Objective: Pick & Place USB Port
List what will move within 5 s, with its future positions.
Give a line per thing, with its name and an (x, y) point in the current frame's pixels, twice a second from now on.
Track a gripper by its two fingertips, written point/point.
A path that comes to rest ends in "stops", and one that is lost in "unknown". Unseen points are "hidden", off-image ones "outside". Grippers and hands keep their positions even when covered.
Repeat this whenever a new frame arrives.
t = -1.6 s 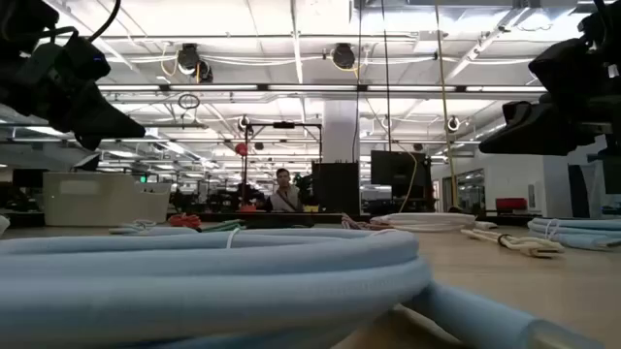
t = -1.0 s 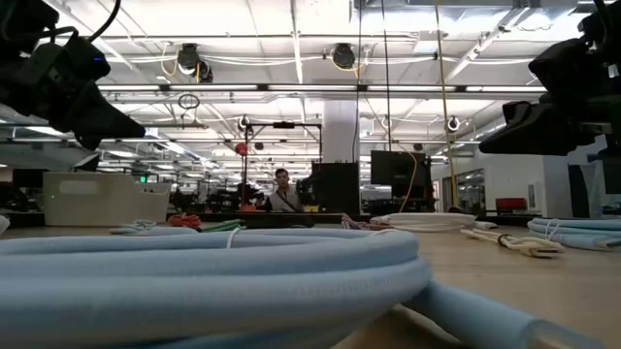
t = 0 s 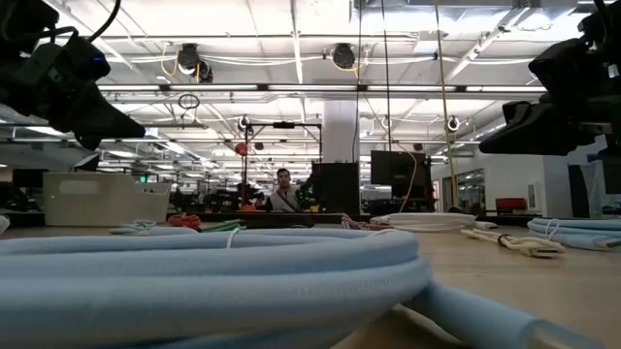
robot's left gripper: (144, 134)/(143, 133) (144, 134)/(143, 133) (144, 134)/(143, 133) (159, 53)/(158, 51) (150, 3)/(149, 1) (160, 45)/(161, 44) (162, 79)/(163, 78) (165, 107)/(165, 106) (181, 91)/(181, 91) (219, 121)/(225, 134) (238, 170)/(253, 170)
robot's right gripper: (490, 154)/(490, 154) (490, 154)/(490, 154) (490, 154)/(490, 154) (490, 154)/(490, 154) (490, 154)/(490, 154) outside outside (414, 28)/(418, 23) (378, 85)/(389, 79) (392, 126)/(403, 119) (392, 127)/(404, 121)

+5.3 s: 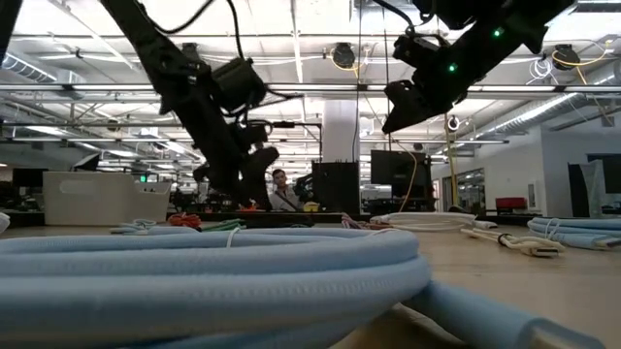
black coiled cable: (276, 222) (276, 222) (237, 187) (169, 158) (112, 147) (96, 161) (110, 173) (113, 184) hidden hidden hidden
robot's left gripper: (252, 206)/(268, 206) (259, 222)/(276, 226) (238, 206)/(239, 207) (133, 120)/(134, 121) (87, 126)/(88, 126) (59, 140)/(60, 140) (82, 157)/(83, 157) (81, 165)/(89, 173) (71, 144)/(91, 161) (94, 145)/(117, 161) (242, 71)/(239, 64)
robot's right gripper: (386, 128)/(398, 123) (384, 132)/(395, 129) (383, 131)/(394, 128) (383, 131)/(395, 128) (378, 128)/(389, 126) (372, 124)/(381, 124) (368, 119)/(378, 119) (369, 118)/(378, 119) (369, 118)/(378, 119) (369, 118)/(378, 118) (384, 142)/(392, 139)

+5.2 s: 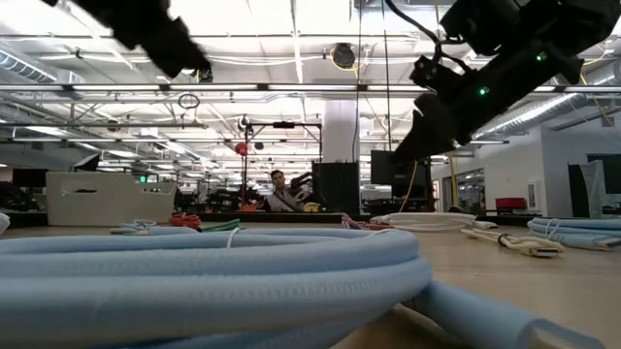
white coiled cable: (429, 222) (429, 222) (429, 222) (429, 222) (433, 217) (424, 175) (318, 97) (279, 116) (265, 105) (264, 105) (269, 107)
light blue coiled cable: (580, 234) (580, 234) (580, 234) (580, 234) (583, 233) (593, 233) (599, 233) stops
robot's left gripper: (208, 69)/(202, 61) (154, 142)/(152, 141) (169, 123)/(169, 123) (185, 61)/(186, 53) (184, 70)/(187, 58) (188, 83)/(194, 74) (223, 66)/(220, 40) (237, 111)/(233, 81) (267, 90)/(261, 58) (262, 94)/(256, 61) (257, 112)/(254, 88)
robot's right gripper: (393, 157)/(401, 156) (424, 184)/(432, 177) (439, 199)/(445, 192) (444, 223)/(442, 214) (449, 248)/(448, 244) (443, 189)/(443, 187) (344, 108)/(344, 106) (312, 149)/(311, 147) (299, 131)/(299, 129) (297, 129)/(297, 127) (297, 125)/(297, 124)

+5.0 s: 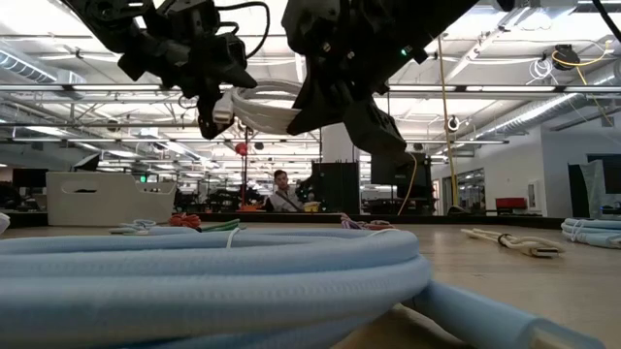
white coiled cable: (269, 107) (276, 112) (198, 133) (127, 158) (120, 171) (112, 184) (105, 197) stops
robot's left gripper: (257, 112)/(254, 88) (271, 107)/(271, 100) (183, 118)/(188, 117) (108, 145)/(115, 144) (97, 168)/(104, 166) (91, 158)/(122, 153) (147, 100)/(168, 94) (168, 98)/(181, 94) (168, 98)/(180, 95) (169, 99)/(180, 96) (165, 101)/(176, 99)
robot's right gripper: (297, 125)/(297, 124) (286, 117)/(286, 111) (292, 91)/(297, 72) (302, 103)/(306, 82) (300, 103)/(305, 83) (300, 104)/(305, 84) (323, 87)/(335, 75) (401, 145)/(409, 143) (391, 190)/(404, 195) (363, 190)/(378, 197) (359, 234)/(371, 237)

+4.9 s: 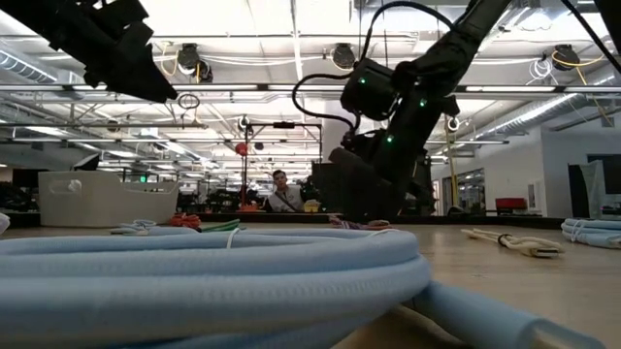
pink bundled cable: (362, 225) (390, 173) (594, 121) hidden hidden hidden hidden hidden hidden hidden hidden
robot's left gripper: (167, 99)/(178, 96) (160, 106)/(171, 105) (152, 120)/(166, 121) (152, 117)/(165, 119) (155, 113)/(168, 116) (155, 114)/(168, 116) (157, 110)/(170, 113) stops
robot's right gripper: (357, 233)/(372, 236) (385, 185)/(386, 185) (608, 89)/(608, 89) outside outside outside outside (516, 157)/(532, 159) (518, 186)/(537, 190) (503, 220)/(521, 224) (508, 251)/(515, 252)

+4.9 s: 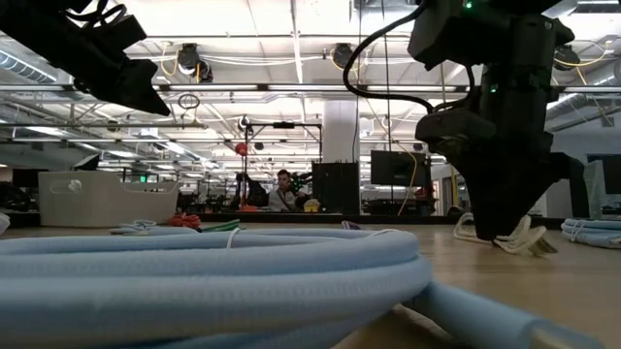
light blue coiled cable: (599, 233) (599, 233) (599, 233) (599, 233) (599, 233) (599, 233) (599, 233) (599, 233) (588, 232) (483, 228) (416, 225)
robot's left gripper: (157, 109)/(171, 112) (157, 109)/(171, 112) (156, 112)/(169, 115) (159, 112)/(172, 114) (159, 112)/(172, 115) (164, 113)/(178, 112) (245, 124)/(250, 113) (245, 136)/(249, 129) (241, 125)/(245, 118) (240, 127)/(244, 120) (235, 134)/(242, 130)
robot's right gripper: (504, 251)/(519, 252) (515, 232)/(515, 232) outside outside outside outside (576, 105)/(588, 102) outside outside (446, 219)/(446, 219) (380, 192)/(380, 192)

